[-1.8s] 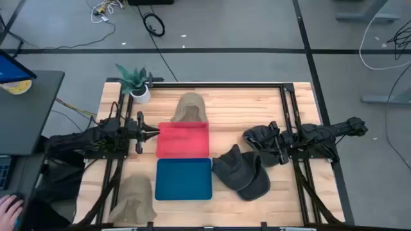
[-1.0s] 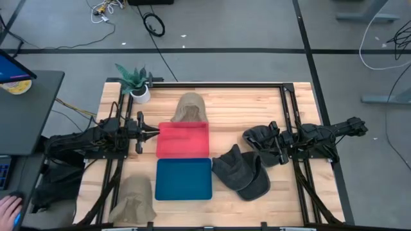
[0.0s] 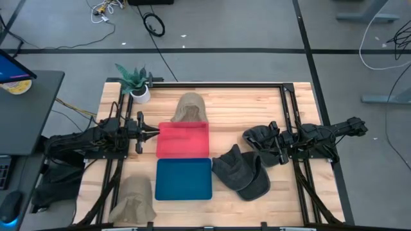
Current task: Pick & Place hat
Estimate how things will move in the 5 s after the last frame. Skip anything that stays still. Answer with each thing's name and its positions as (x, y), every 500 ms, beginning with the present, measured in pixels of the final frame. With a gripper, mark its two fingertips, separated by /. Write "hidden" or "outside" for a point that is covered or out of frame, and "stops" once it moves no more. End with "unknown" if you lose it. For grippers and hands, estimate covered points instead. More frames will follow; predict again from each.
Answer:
robot's right gripper: (260, 150)/(257, 142) (260, 150)/(257, 142) (260, 150)/(257, 142) (260, 150)/(257, 142) (260, 150)/(257, 142) (260, 150)/(257, 142) (260, 150)/(257, 142) (260, 150)/(257, 141) (288, 132)/(287, 121) (316, 120)/(313, 109) (327, 107)/(325, 95)

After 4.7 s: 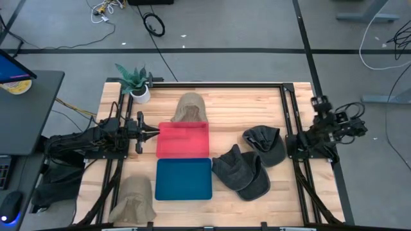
dark gray baseball cap: (233, 167) (233, 167) (233, 167) (233, 167) (233, 167) (233, 168) (232, 169) (231, 170) (232, 171) (236, 169) (232, 157)
robot's right gripper: (330, 114)/(327, 103) (346, 96)/(342, 83) (376, 81)/(365, 70) (341, 82)/(336, 68) (270, 136)/(268, 125) (244, 169)/(240, 160) (233, 172)/(230, 165) (234, 173)/(231, 165) (237, 172)/(235, 166) (239, 168)/(239, 168) (237, 158)/(237, 158)

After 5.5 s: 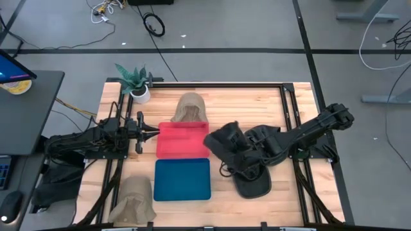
dark gray baseball cap: (227, 144) (202, 165) (193, 177) (190, 181) stops
robot's right gripper: (229, 149)/(229, 149) (207, 173)/(207, 173) (195, 185)/(195, 185) (196, 187)/(196, 187) (196, 188)/(195, 188) (195, 186)/(193, 186) (203, 183)/(194, 181) (202, 173)/(197, 163) (190, 162)/(189, 151) (187, 163)/(187, 152) (187, 177)/(185, 167)

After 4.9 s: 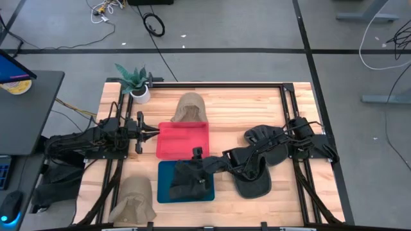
dark gray baseball cap: (250, 175) (250, 175) (250, 175) (250, 175) (250, 175) (250, 175) (250, 175) (250, 175) (250, 175) (237, 168) (223, 161)
robot's right gripper: (186, 176)/(184, 165) (189, 167)/(188, 159) (200, 163)/(199, 155) (228, 171)/(227, 162) (245, 181)/(245, 173) (236, 178)/(237, 171) (234, 174)/(235, 167) (233, 172)/(234, 167) (234, 170)/(234, 170) (226, 163)/(226, 163) (220, 154)/(220, 154)

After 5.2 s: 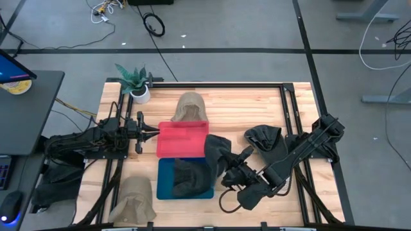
dark gray baseball cap: (218, 158) (207, 162) (196, 164) (184, 163) (172, 164) (172, 166) (180, 173) (190, 176) (191, 178) (193, 183) (192, 180)
robot's right gripper: (219, 151)/(220, 151) (212, 151)/(212, 151) (196, 156)/(196, 156) (186, 153)/(186, 153) (170, 163)/(170, 163) (170, 161)/(170, 161) (182, 175)/(182, 174) (198, 180)/(198, 180) (196, 178)/(196, 177) (194, 189)/(194, 188) (192, 189)/(192, 188)

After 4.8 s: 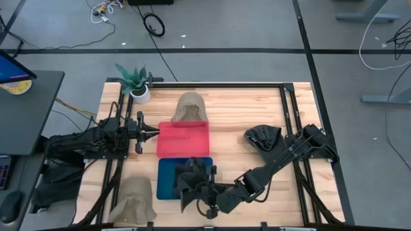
dark gray baseball cap: (191, 178) (191, 178) (191, 178) (191, 178) (191, 178) (191, 178) (191, 178) (191, 178) (191, 178) (192, 176) (195, 169)
dark gray baseball cap: (192, 182) (193, 176) (195, 175) (192, 177) (186, 181) (187, 183) (187, 183) (187, 184) (187, 184) (188, 181) (191, 173)
blue tray: (186, 178) (186, 178) (186, 178) (186, 178) (186, 178) (186, 178) (186, 178) (186, 178) (186, 178) (186, 177) (189, 169)
robot's right gripper: (192, 190)/(192, 189) (194, 177)/(194, 176) (197, 164)/(197, 164) (189, 182)/(189, 182) (179, 194)/(178, 194) (181, 191)/(179, 187) (181, 193)/(177, 183) (181, 190)/(176, 179) (186, 210)/(178, 201) (181, 206)/(176, 198) (180, 185)/(178, 180)

